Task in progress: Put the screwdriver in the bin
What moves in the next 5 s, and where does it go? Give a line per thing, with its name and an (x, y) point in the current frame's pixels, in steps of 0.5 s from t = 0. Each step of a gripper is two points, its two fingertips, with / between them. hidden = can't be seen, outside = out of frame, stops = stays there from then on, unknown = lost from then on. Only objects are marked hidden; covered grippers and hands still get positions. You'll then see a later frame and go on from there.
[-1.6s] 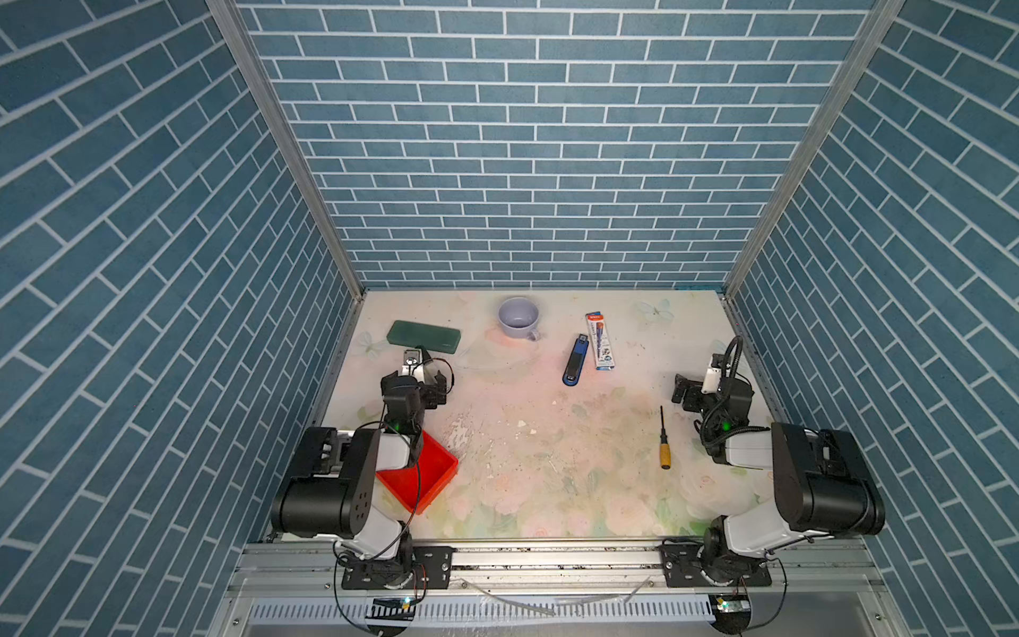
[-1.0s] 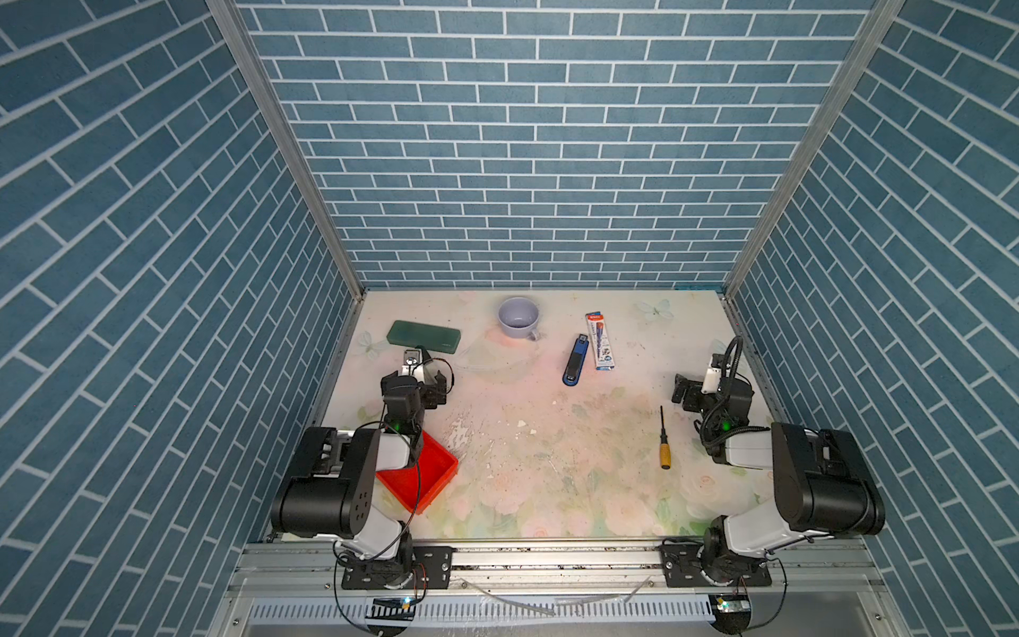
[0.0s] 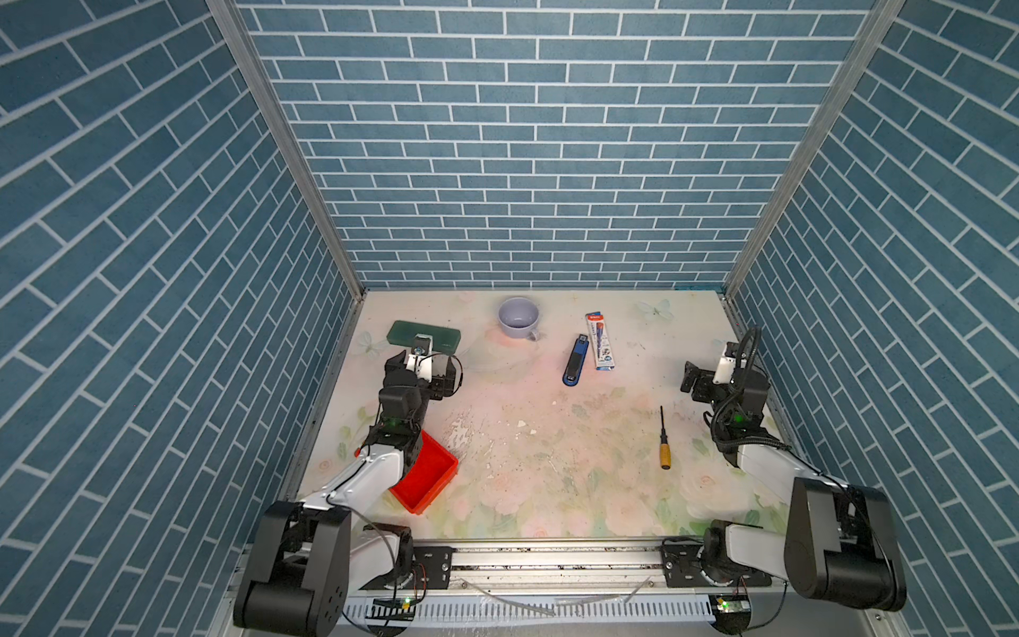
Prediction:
yellow-handled screwdriver: (664, 441) (664, 441) (664, 441) (664, 441) (663, 441) (661, 432) (646, 403) (622, 367) (595, 356) (584, 350) (581, 350)
left gripper: (398, 354)/(452, 358) (473, 360)/(508, 385) (530, 369)/(552, 409) (540, 383)/(559, 424) (541, 387)/(559, 428) (541, 379)/(559, 421) (547, 369)/(564, 405) (557, 361)/(573, 387) (570, 357)/(582, 379) (578, 355)/(587, 370) (578, 362)/(586, 366)
right gripper: (686, 363)/(734, 368) (669, 379)/(705, 376) (656, 399)/(681, 392) (656, 426)/(675, 423) (657, 430)/(668, 428) (657, 421)/(665, 418) (643, 395)/(649, 390) (621, 362)/(623, 354) (593, 351)/(596, 345) (581, 345)/(584, 339) (578, 346)/(581, 338)

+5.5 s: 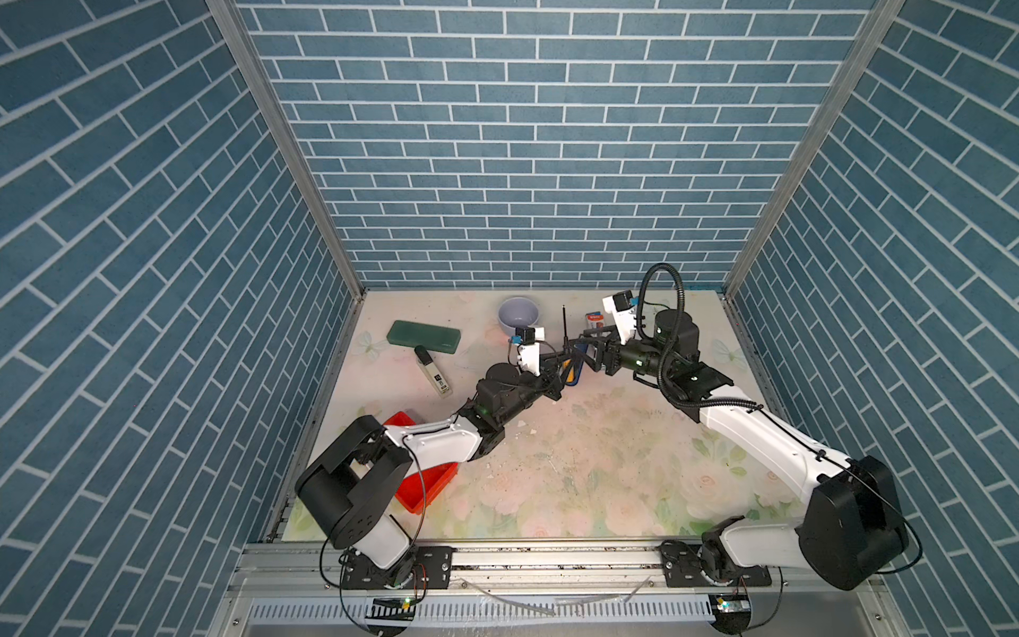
yellow-handled screwdriver: (567, 349) (509, 347) (419, 383) (400, 434) (414, 451) (420, 455) stops
left gripper: (564, 365)/(573, 368) (508, 360)/(517, 360) (419, 394)/(428, 393) (405, 444)/(415, 440) (419, 462)/(429, 456) (416, 469)/(440, 454) (401, 443)/(441, 427) (393, 380)/(441, 378) stops
right gripper: (576, 355)/(584, 331) (549, 365)/(570, 334) (520, 390)/(533, 352) (502, 418)/(509, 375) (502, 428)/(509, 385) (504, 433)/(511, 390) (507, 424)/(515, 381) (540, 388)/(561, 351) (611, 371)/(649, 357) (669, 369)/(717, 373) (680, 378)/(726, 384)

